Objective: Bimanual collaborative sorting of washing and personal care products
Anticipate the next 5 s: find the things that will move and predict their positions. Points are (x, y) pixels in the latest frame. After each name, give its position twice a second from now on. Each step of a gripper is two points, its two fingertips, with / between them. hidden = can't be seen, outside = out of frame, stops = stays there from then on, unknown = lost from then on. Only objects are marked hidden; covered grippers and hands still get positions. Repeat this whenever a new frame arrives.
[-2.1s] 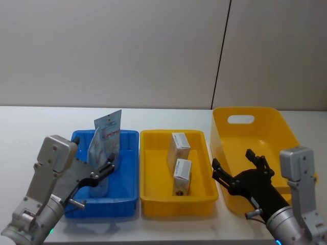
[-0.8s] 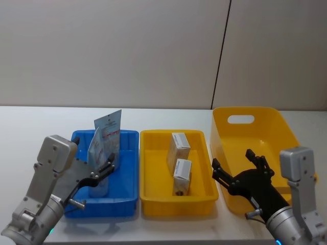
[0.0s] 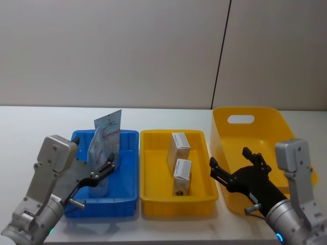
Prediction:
small white and orange carton: (182, 178) (182, 178) (182, 178) (182, 178) (182, 177) (180, 177) (179, 176) (176, 175) (174, 173) (187, 140) (199, 108)
robot's right gripper: (212, 159)/(244, 148) (199, 169)/(229, 156) (185, 175)/(214, 162) (181, 176)/(211, 164) (172, 177)/(202, 166) (165, 179)/(194, 168) (165, 177)/(187, 169) (170, 175)/(181, 171) (169, 173)/(180, 169) (170, 143)/(181, 139) (200, 105)/(208, 103)

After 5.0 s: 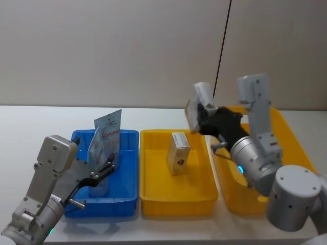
small white and orange carton: (199, 108) (227, 118) (254, 128) (266, 152) (264, 156) stops
robot's left gripper: (79, 139)/(112, 155) (79, 139)/(112, 155) (79, 139)/(112, 155) (79, 139)/(112, 155) (79, 139)/(112, 155) (75, 139)/(108, 155) (69, 144)/(102, 158) (72, 149)/(103, 163) (72, 151)/(101, 165) (77, 149)/(104, 163) (83, 151)/(102, 160)
robot's right gripper: (200, 105)/(208, 103) (239, 99)/(248, 98) (260, 121)/(268, 120) (264, 134)/(277, 133) (259, 139)/(287, 137) (258, 141)/(289, 138) stops

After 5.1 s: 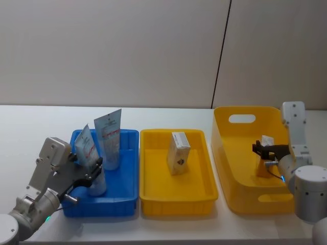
white tube in light blue packaging: (91, 162) (90, 162) (89, 157) (85, 134) (82, 110) (94, 83) (115, 65) (126, 58) (134, 55) (150, 59) (154, 65)
robot's left gripper: (84, 151)/(100, 160) (87, 153)/(97, 158) (88, 152)/(96, 156) (82, 138)/(90, 142) (74, 110)/(82, 115) (95, 71)/(103, 78) (118, 54)/(126, 61) (128, 48)/(135, 55) (136, 46)/(142, 53) (154, 50)/(160, 57) (157, 56)/(163, 63)
robot's right gripper: (258, 141)/(289, 138) (258, 141)/(289, 138) (258, 141)/(289, 138) (258, 141)/(289, 138) (258, 141)/(289, 138) (250, 130)/(281, 126) (233, 111)/(264, 103) (211, 101)/(240, 89) (185, 105)/(211, 85) (158, 121)/(179, 93) (151, 129)/(169, 98)

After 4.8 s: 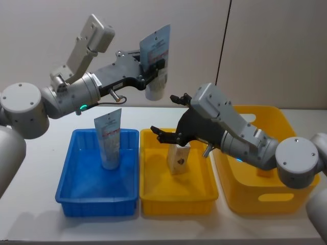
white tube in light blue packaging: (155, 63) (152, 68) (150, 72) (154, 71) (158, 70) (162, 72) (166, 73) (169, 72) (170, 72) stops
robot's left gripper: (157, 54)/(163, 61) (154, 59)/(160, 66) (151, 63)/(158, 70) (154, 61)/(161, 69) (161, 61)/(168, 69) (166, 65)/(172, 72) (168, 64)/(175, 71) (170, 63)/(177, 70) (172, 63)/(178, 70) stops
robot's right gripper: (151, 127)/(170, 97) (151, 132)/(170, 100) (153, 130)/(174, 100) (155, 125)/(178, 98) (154, 121)/(177, 96) (155, 115)/(179, 91) (152, 113)/(176, 89) (154, 107)/(179, 85) (152, 105)/(177, 83) (148, 103)/(173, 81) (151, 97)/(167, 83)

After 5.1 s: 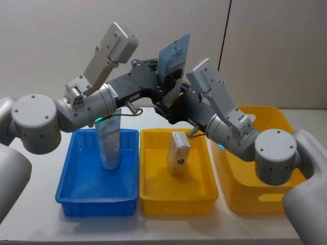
white tube in light blue packaging: (172, 72) (172, 72) (172, 72) (185, 72) (213, 74) (245, 76) (260, 83) (266, 91) (265, 107) (254, 138) (242, 157)
robot's left gripper: (173, 63)/(180, 71) (173, 62)/(182, 72) (168, 56)/(187, 78) (166, 54)/(189, 81) stops
robot's right gripper: (151, 97)/(167, 83) (151, 97)/(167, 83) (151, 96)/(167, 83) (164, 96)/(179, 83) (193, 94)/(209, 84) (226, 94)/(243, 86) (246, 102)/(261, 95) (252, 114)/(267, 106) (258, 119)/(273, 111) (258, 122)/(278, 111) (255, 124)/(282, 109)

